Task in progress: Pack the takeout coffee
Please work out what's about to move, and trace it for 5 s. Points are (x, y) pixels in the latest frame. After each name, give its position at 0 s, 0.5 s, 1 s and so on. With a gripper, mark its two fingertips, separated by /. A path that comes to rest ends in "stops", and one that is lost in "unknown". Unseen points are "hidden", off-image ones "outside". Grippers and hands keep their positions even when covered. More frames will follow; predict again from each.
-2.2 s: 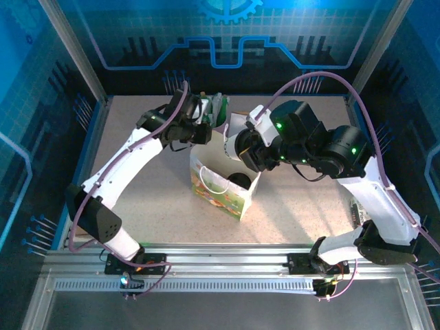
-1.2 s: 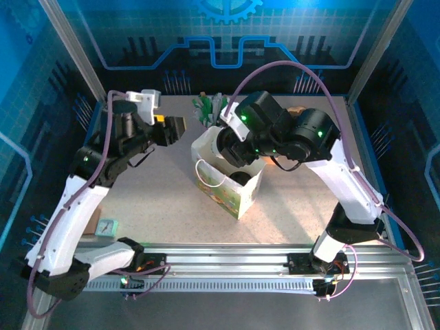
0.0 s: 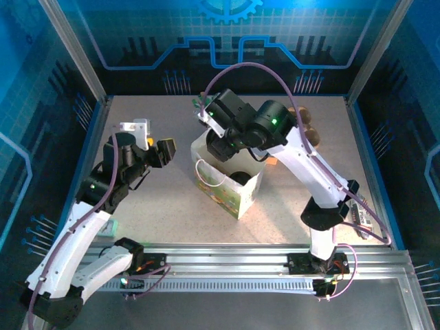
white coffee cup with black lid: (219, 144) (219, 150) (219, 155) (219, 159) (219, 161) (220, 162) (222, 163) (223, 164) (223, 165) stops
robot's right gripper: (217, 149)/(231, 134) (213, 157)/(225, 143) (215, 158)/(227, 145) (214, 161)/(225, 149) (214, 165)/(225, 152) (215, 166)/(225, 153) (218, 167)/(229, 155) (218, 170)/(229, 157) (219, 170)/(230, 159) stops

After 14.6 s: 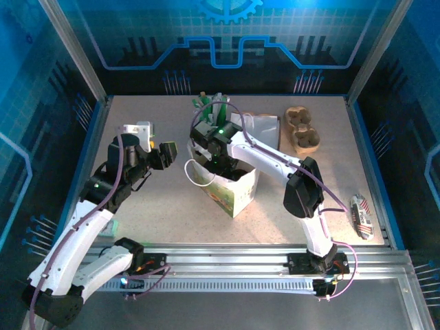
robot's left gripper: (153, 143)/(172, 144) (153, 143)/(172, 144) (153, 143)/(172, 144) (154, 143)/(172, 144) (154, 143)/(172, 144) (154, 143)/(173, 144) (154, 143)/(173, 144) (154, 133)/(174, 133) (160, 124)/(180, 123) (166, 120)/(186, 119) (170, 119)/(189, 117)
robot's right gripper: (213, 180)/(230, 162) (212, 178)/(229, 159) (212, 169)/(230, 149) (210, 165)/(229, 143) (212, 159)/(232, 137) (219, 152)/(241, 129) (246, 140)/(274, 124) (262, 141)/(290, 131) (264, 137)/(291, 131) stops

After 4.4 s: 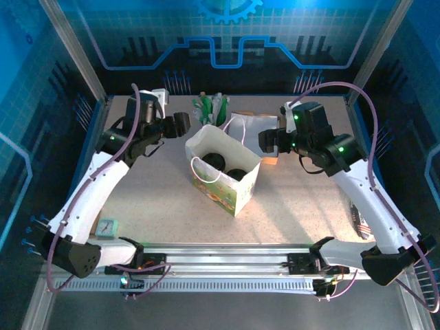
green wrapped straw: (208, 114) (208, 114) (208, 114) (208, 114) (208, 114) (208, 114) (208, 114) (209, 114) (209, 113) (208, 110) (203, 98)
robot's left gripper: (165, 120)/(185, 119) (169, 118)/(189, 117) (175, 113)/(194, 112) (185, 100)/(203, 98) (192, 98)/(207, 97) (196, 100)/(206, 99) (199, 101)/(206, 101) (201, 102)/(205, 102) (202, 98)/(203, 98) (199, 91)/(199, 91) (197, 87)/(197, 87)
robot's right gripper: (264, 137)/(292, 132) (264, 137)/(292, 133) (265, 134)/(292, 131) (259, 129)/(284, 127) (260, 126)/(284, 126) (258, 130)/(281, 131) stops

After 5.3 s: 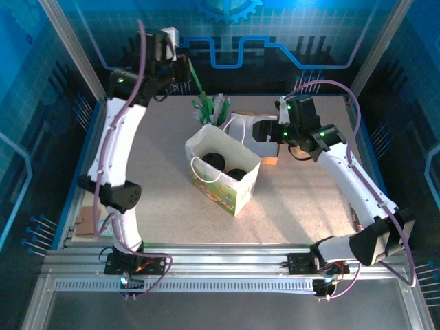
green wrapped straw: (198, 83) (187, 100) (202, 134) (208, 115) (217, 119) (221, 125) (219, 134) (221, 152) (221, 155) stops
green wrapped straw: (223, 115) (223, 115) (223, 115) (223, 115) (223, 115) (222, 116) (221, 116) (221, 116) (224, 109) (233, 101) (244, 111)
robot's left gripper: (186, 66)/(186, 66) (177, 70)/(178, 70) (201, 105)/(202, 105) (202, 88)/(203, 88) (209, 93)/(209, 93) (215, 99)/(215, 99) (213, 114)/(214, 114) (198, 111)/(211, 112) (164, 102)/(186, 101) (156, 121)/(182, 117) (149, 121)/(174, 116)
robot's right gripper: (257, 130)/(279, 130) (256, 128)/(278, 128) (253, 119)/(274, 119) (244, 113)/(263, 114) (234, 107)/(250, 106) (223, 107)/(236, 104) (222, 107)/(228, 105) (223, 106)/(223, 105) (228, 89)/(229, 89) (249, 81)/(249, 81) (260, 109)/(261, 109)

